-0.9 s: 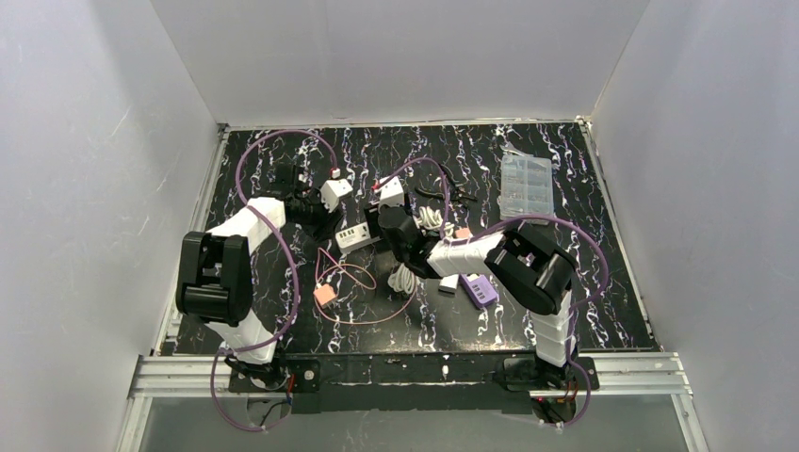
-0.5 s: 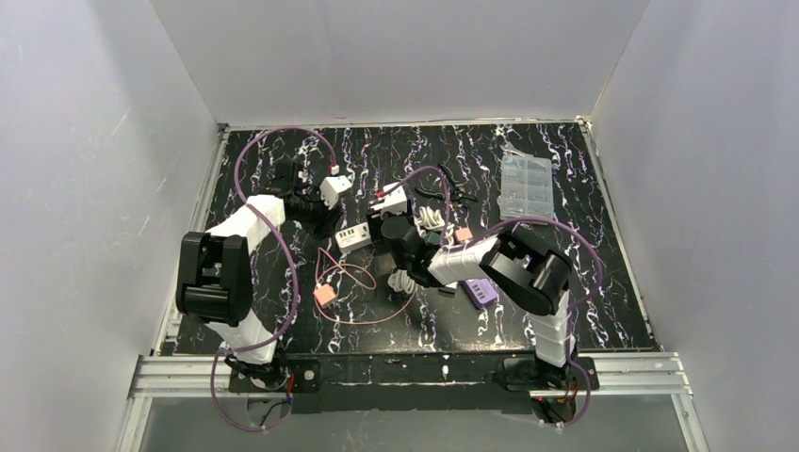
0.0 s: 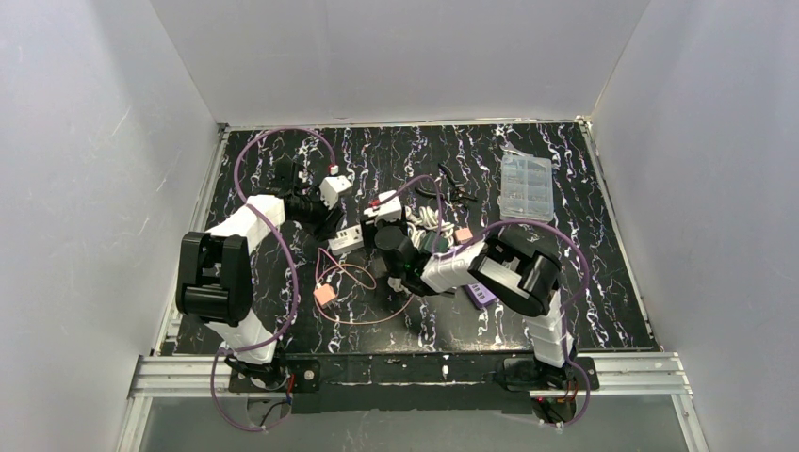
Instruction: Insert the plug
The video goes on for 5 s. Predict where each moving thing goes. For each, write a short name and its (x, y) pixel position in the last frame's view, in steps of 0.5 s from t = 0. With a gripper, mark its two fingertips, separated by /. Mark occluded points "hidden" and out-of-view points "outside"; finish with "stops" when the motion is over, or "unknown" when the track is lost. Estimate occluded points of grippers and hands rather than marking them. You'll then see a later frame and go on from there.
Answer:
white power strip: (357, 236) (347, 237) (331, 238) (331, 238) (331, 238) (330, 238) (307, 238) stops
bundled white cord: (403, 275) (403, 275) (403, 275) (403, 275) (403, 275) hidden hidden hidden (365, 221) stops
left gripper: (341, 220)/(325, 237) (337, 213)/(319, 230) (325, 210)/(309, 229) (322, 210)/(306, 230) stops
right gripper: (365, 226)/(372, 248) (355, 224)/(362, 247) (340, 221)/(349, 245) (358, 222)/(366, 247) (391, 259)/(399, 282) (385, 259)/(396, 280) (353, 231)/(368, 254) (374, 219)/(386, 243) (461, 213)/(466, 236) (458, 235)/(466, 256) (435, 280)/(447, 298)

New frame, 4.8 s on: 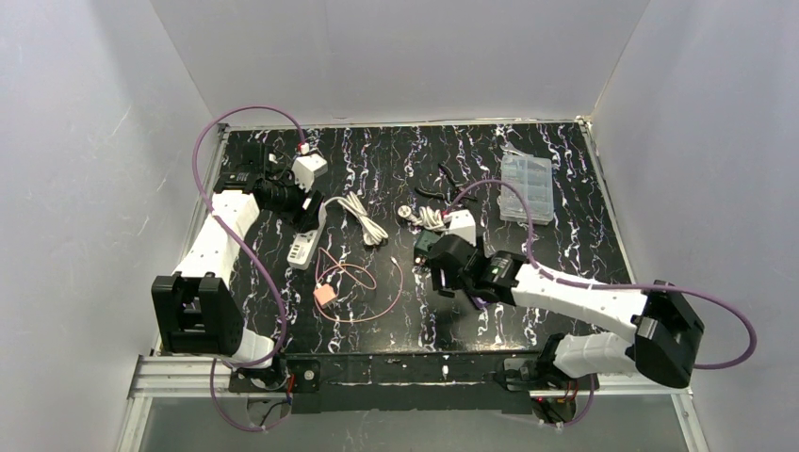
small white charger plug: hidden hidden hidden hidden hidden hidden (383, 205) (359, 219) (337, 231) stops
left gripper: (318, 207)/(303, 230) (318, 210)/(303, 232) (318, 211)/(303, 234) (318, 213)/(303, 236) (318, 214)/(303, 236) (318, 206)/(308, 231) (317, 197)/(315, 226) (330, 205)/(328, 234) (342, 214)/(338, 243) (338, 218)/(336, 246) (337, 221)/(336, 246)
right gripper: (436, 277)/(447, 296) (433, 285)/(448, 303) (428, 287)/(446, 305) (424, 282)/(441, 301) (423, 280)/(441, 299) (405, 248)/(418, 263) (381, 206)/(390, 218) (358, 216)/(365, 226) (337, 230)/(343, 240) stops

